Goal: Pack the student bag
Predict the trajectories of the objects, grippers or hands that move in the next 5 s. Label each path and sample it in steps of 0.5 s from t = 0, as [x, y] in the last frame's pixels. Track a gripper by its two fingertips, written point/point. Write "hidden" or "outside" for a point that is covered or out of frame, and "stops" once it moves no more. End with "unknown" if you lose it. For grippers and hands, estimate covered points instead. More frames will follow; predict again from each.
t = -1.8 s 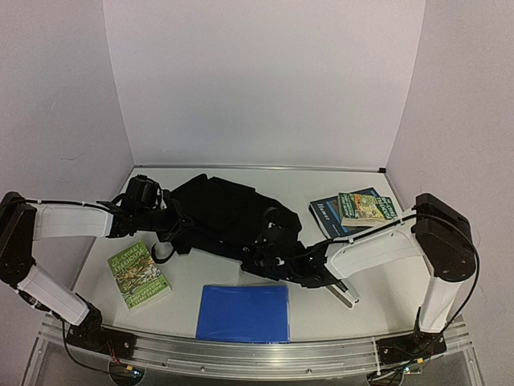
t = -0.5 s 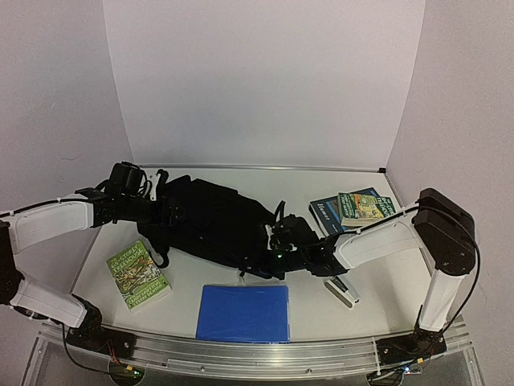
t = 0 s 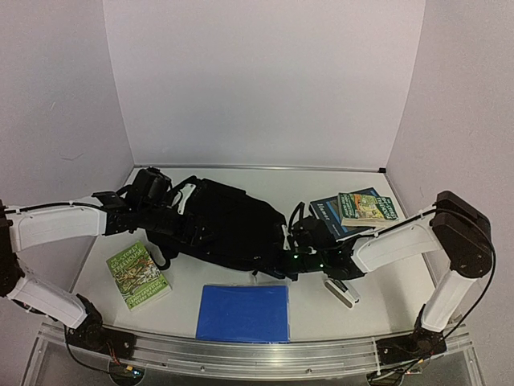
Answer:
black backpack: [216, 225] [217, 225] [219, 226] [225, 229] [226, 230] [224, 232] [227, 233] [232, 232] stops
robot's left gripper: [200, 228]/[217, 235] [230, 238]/[244, 250] [244, 253]/[250, 262] [251, 261]/[251, 261] [246, 259]/[247, 259] [239, 260]/[240, 260] [226, 259]/[240, 267] [273, 236]/[291, 246] [297, 249]/[299, 250] [287, 255]/[287, 255] [268, 261]/[269, 261]
robot's right gripper: [254, 266]/[254, 266] [258, 266]/[258, 266] [259, 265]/[259, 265] [275, 259]/[275, 259] [285, 252]/[285, 252] [291, 248]/[291, 248] [303, 237]/[303, 237] [305, 237]/[305, 237] [306, 238]/[306, 238] [310, 241]/[310, 241] [303, 244]/[303, 244]

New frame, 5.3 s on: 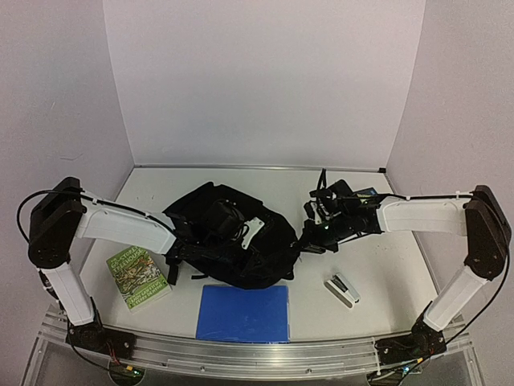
blue plastic folder: [243, 314] [243, 314] [243, 314] [243, 314] [243, 314] [240, 314] [232, 314] [227, 314] stops
robot's left gripper: [262, 265]/[262, 265] [244, 270]/[257, 279] [272, 245]/[287, 253] [280, 258]/[280, 259] [274, 261]/[275, 261] [259, 270]/[259, 270] [247, 273]/[248, 273] [241, 260]/[256, 269] [262, 237]/[286, 246] [273, 249]/[273, 250] [269, 251]/[269, 251]
robot's right gripper: [299, 247]/[299, 247] [292, 247]/[292, 247] [291, 250]/[291, 250] [298, 249]/[298, 249] [302, 245]/[302, 245] [301, 241]/[301, 241] [292, 229]/[292, 229] [290, 223]/[290, 223] [289, 225]/[289, 225] [290, 225]/[290, 225] [287, 220]/[287, 220]

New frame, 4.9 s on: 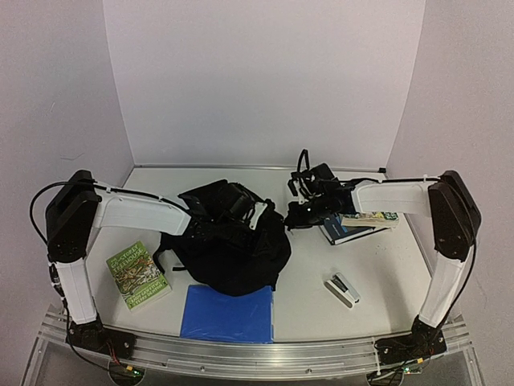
robot's left gripper: [270, 251]/[270, 252] [265, 252]/[266, 252] [262, 253]/[262, 253] [261, 255]/[261, 255] [260, 256]/[261, 256] [260, 256]/[261, 256] [261, 256]/[261, 256] [262, 256]/[262, 256] [260, 256]/[265, 256] [239, 244]/[259, 243] [220, 236]/[241, 233]
robot's right gripper: [289, 221]/[289, 221] [281, 220]/[281, 220] [273, 212]/[277, 211] [277, 192]/[284, 193] [268, 203]/[278, 208] [265, 206]/[273, 210] [264, 204]/[264, 204] [252, 206]/[252, 206] [249, 198]/[254, 200] [271, 179]/[288, 190] [258, 239]/[279, 251]

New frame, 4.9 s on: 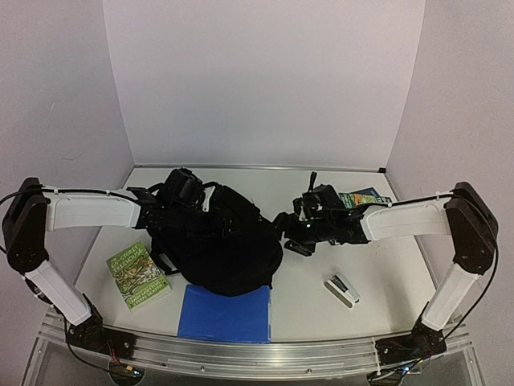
robot's left gripper: [220, 235]/[242, 232] [216, 243]/[238, 241] [215, 242]/[237, 240] [216, 246]/[238, 244] [218, 251]/[240, 249] [239, 265]/[261, 269] [250, 265]/[264, 268] [259, 268]/[272, 272] [265, 273]/[266, 273] [236, 239]/[237, 239] [203, 206]/[203, 206]
robot's right gripper: [265, 233]/[285, 245] [260, 246]/[274, 255] [264, 255]/[271, 259] [261, 257]/[269, 262] [267, 267]/[269, 268] [272, 273]/[272, 274] [272, 276]/[272, 276] [273, 277]/[273, 277] [274, 277]/[274, 278] [277, 276]/[277, 276] [279, 274]/[279, 274]

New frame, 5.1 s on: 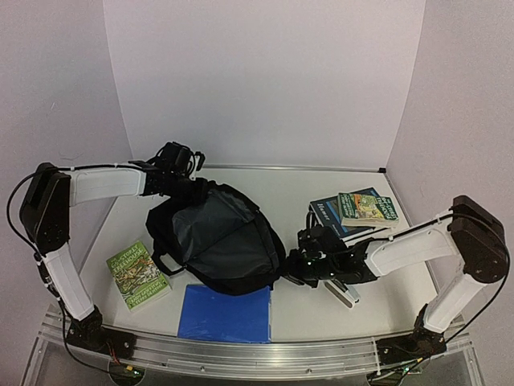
black backpack: [217, 237] [219, 230] [222, 225] [222, 224] [222, 224] [222, 224] [222, 224] [222, 224] [220, 221] [224, 218] [227, 218]
robot's left gripper: [204, 196]/[205, 196] [188, 194]/[189, 194] [197, 198]/[197, 198] [198, 198]/[200, 197] [192, 198]/[201, 193] [182, 201]/[196, 187] [198, 220]/[202, 216] [196, 216]/[197, 215] [191, 209]/[192, 209] [185, 205]/[186, 204] [185, 222]/[192, 214]
robot's right gripper: [280, 270]/[280, 270] [298, 244]/[298, 245] [297, 211]/[307, 215] [283, 224]/[304, 232] [260, 235]/[279, 240] [236, 228]/[253, 232] [250, 229]/[270, 234] [273, 238]/[295, 246] [282, 251]/[282, 251] [299, 234]/[299, 234] [312, 211]/[338, 221]

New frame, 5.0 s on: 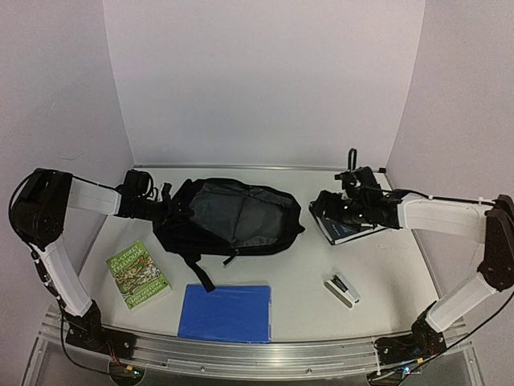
dark green 104-Storey Treehouse book: [367, 209] [367, 209] [367, 209] [366, 209] [365, 208] [373, 193] [324, 166] [293, 162] [276, 168] [268, 191] [268, 207]
robot's left gripper: [184, 222]/[193, 213] [148, 204]/[168, 189] [140, 212]/[161, 196] [140, 214]/[161, 199] [139, 214]/[160, 199] [158, 206]/[177, 193] [222, 186]/[237, 178] [248, 183]/[263, 176] [254, 172]/[257, 170] [243, 198]/[246, 198] [240, 210]/[242, 210]
robot's right gripper: [315, 207]/[341, 218] [378, 207]/[398, 225] [393, 211]/[405, 233] [388, 214]/[396, 232] [391, 211]/[392, 215] [401, 187]/[402, 191] [367, 151]/[368, 156] [315, 146]/[316, 151] [313, 145]/[314, 150] [303, 163]/[318, 172] [294, 195]/[295, 197]

